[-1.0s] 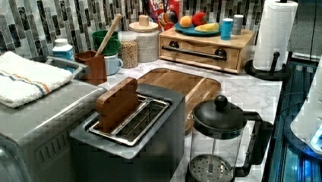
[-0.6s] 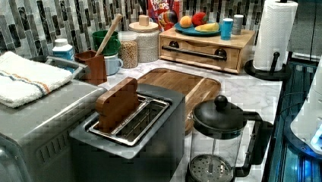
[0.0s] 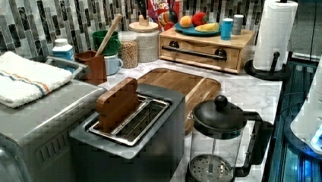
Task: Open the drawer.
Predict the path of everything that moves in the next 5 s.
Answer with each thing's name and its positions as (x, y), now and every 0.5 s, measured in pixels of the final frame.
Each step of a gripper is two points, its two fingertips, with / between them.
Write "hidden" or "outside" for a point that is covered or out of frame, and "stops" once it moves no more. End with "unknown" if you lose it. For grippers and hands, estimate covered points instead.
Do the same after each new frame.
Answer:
black robot gripper: (145, 19)/(171, 12) (158, 26)/(175, 23) (166, 34)/(177, 26) (174, 35)/(182, 26) (177, 34)/(186, 25) (178, 42)/(187, 33) (181, 56)/(190, 45) (185, 64)/(193, 52) (182, 64)/(190, 52) (180, 63)/(189, 52) (177, 66)/(187, 56)

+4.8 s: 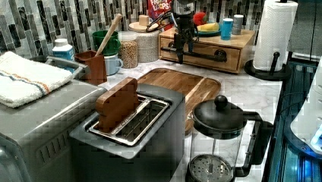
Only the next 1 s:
wooden drawer with black handle: (202, 50) (198, 54) (193, 59)
black robot gripper: (181, 64)/(190, 53) (171, 70)/(182, 60) (162, 76)/(174, 66)

